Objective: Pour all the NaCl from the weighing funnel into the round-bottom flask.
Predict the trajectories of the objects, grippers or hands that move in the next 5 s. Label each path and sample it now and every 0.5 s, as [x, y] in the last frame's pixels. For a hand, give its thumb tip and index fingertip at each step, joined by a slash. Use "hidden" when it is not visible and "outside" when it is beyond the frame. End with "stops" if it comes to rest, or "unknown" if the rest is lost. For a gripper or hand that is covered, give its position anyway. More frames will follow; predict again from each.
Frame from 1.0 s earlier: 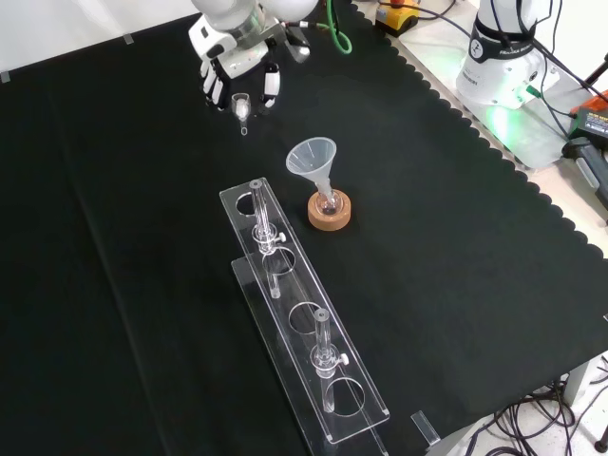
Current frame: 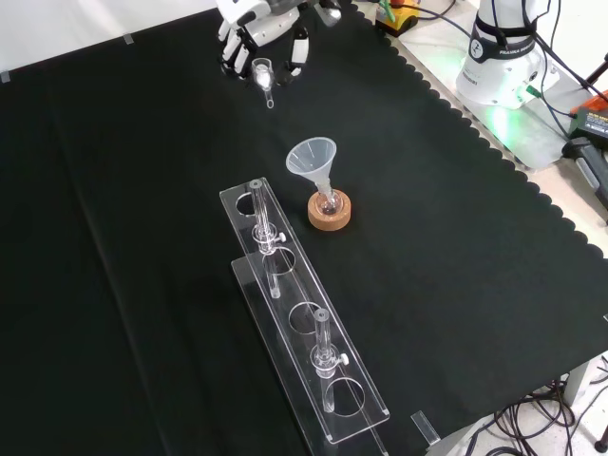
glass weighing funnel: [264, 78] [273, 87] [281, 97] [288, 108] [295, 119] [297, 120] [298, 119] [299, 119] stops
five-fingered robot hand: [281, 81]/[245, 76] [290, 89]/[254, 86] [299, 98]/[263, 96] [307, 108]/[270, 110] [312, 116]/[276, 122] [314, 116]/[278, 123] [315, 115]/[279, 123] [316, 113]/[281, 123] stops

